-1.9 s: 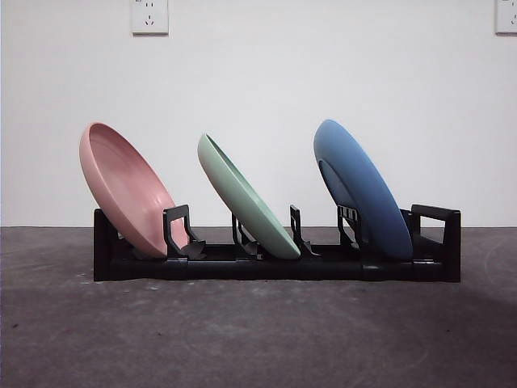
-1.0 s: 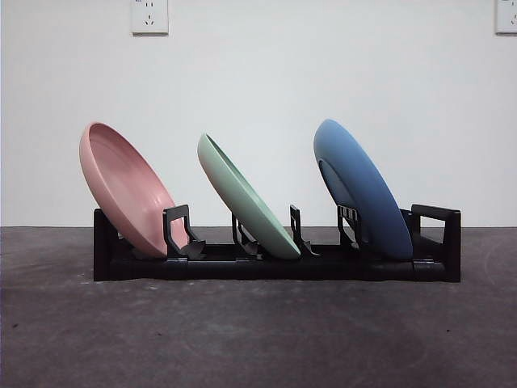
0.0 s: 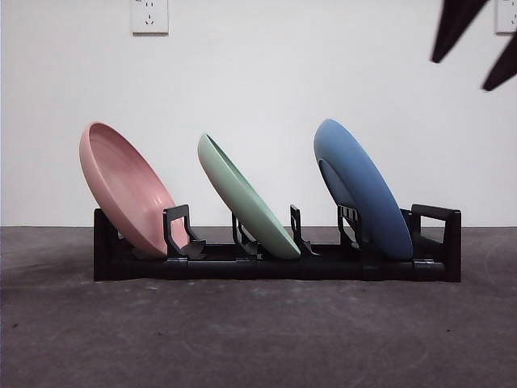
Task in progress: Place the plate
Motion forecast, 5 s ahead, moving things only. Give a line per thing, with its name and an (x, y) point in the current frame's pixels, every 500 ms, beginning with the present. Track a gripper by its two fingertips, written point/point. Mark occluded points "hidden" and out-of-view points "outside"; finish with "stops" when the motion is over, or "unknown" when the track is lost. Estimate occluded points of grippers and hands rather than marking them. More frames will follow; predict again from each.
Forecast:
blue plate: (363, 190) (363, 190) (363, 189) (358, 168) (366, 30) (385, 10) (366, 100) (305, 215) (265, 297) (255, 321) (255, 322)
right gripper: (435, 61)/(486, 90) (324, 83)/(361, 101) (313, 127)/(338, 133) (317, 119)/(325, 117) outside outside (317, 77)/(328, 70) (256, 229)/(265, 216) (216, 333)/(231, 310) (161, 241)/(201, 223) (309, 93)/(351, 88)

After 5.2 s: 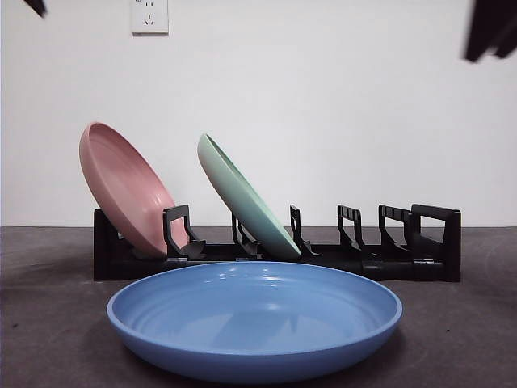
pink plate: (133, 191) (133, 191) (133, 191) (133, 190) (126, 178) (104, 135) (87, 104) (79, 77) (94, 148) (177, 239) (227, 272)
left gripper: (0, 28)/(44, 16) (79, 101)/(119, 98) (88, 120)/(118, 121) (91, 127)/(108, 129) (85, 117)/(94, 119) (64, 74)/(73, 78) (39, 40)/(49, 46) (19, 6)/(31, 11) outside (45, 191)/(57, 189) (88, 237)/(105, 236)

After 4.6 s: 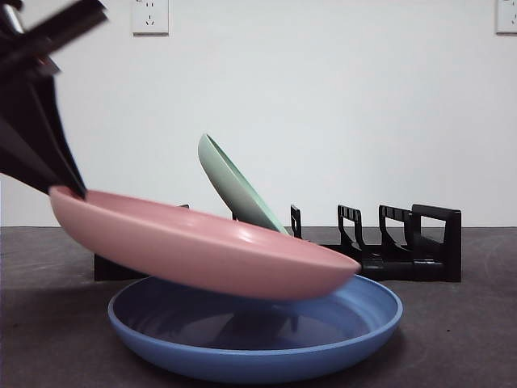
pink plate: (204, 243) (234, 280) (253, 303) stops
green plate: (247, 197) (247, 197) (247, 197) (247, 197) (247, 197) (247, 197) (245, 192) (243, 142) (225, 44) (242, 23) (306, 102)
left gripper: (68, 200)/(85, 200) (94, 248)/(111, 246) (88, 247)/(120, 237) (49, 196)/(107, 174) outside outside outside outside outside outside outside
right gripper: outside outside outside (412, 37)/(438, 61) (230, 57)/(273, 87) (179, 106)/(219, 130) (184, 128)/(206, 136) (193, 83)/(201, 80) (191, 2)/(199, 0) outside outside

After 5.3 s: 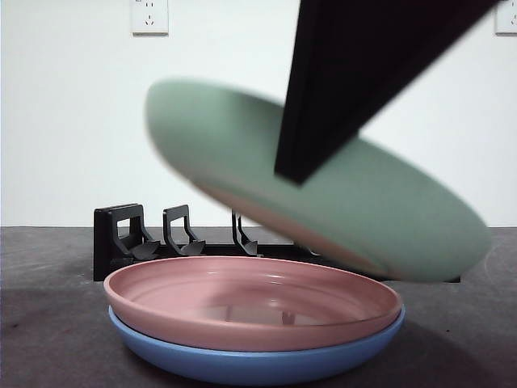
green plate: (317, 180) (271, 234) (254, 278) (256, 285) stops
right gripper: (288, 180)/(297, 167) (301, 264)/(302, 244) (302, 306)/(293, 285) (260, 265)/(252, 239) (221, 105)/(247, 89) (368, 37)/(394, 41) (390, 39)/(397, 43) (390, 34)/(394, 38) (387, 29)/(391, 32) stops

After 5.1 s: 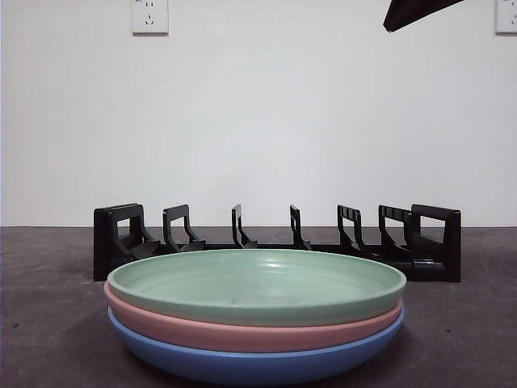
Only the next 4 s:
right gripper: (385, 28)/(390, 32) (455, 42)/(460, 45) outside outside outside outside outside outside outside

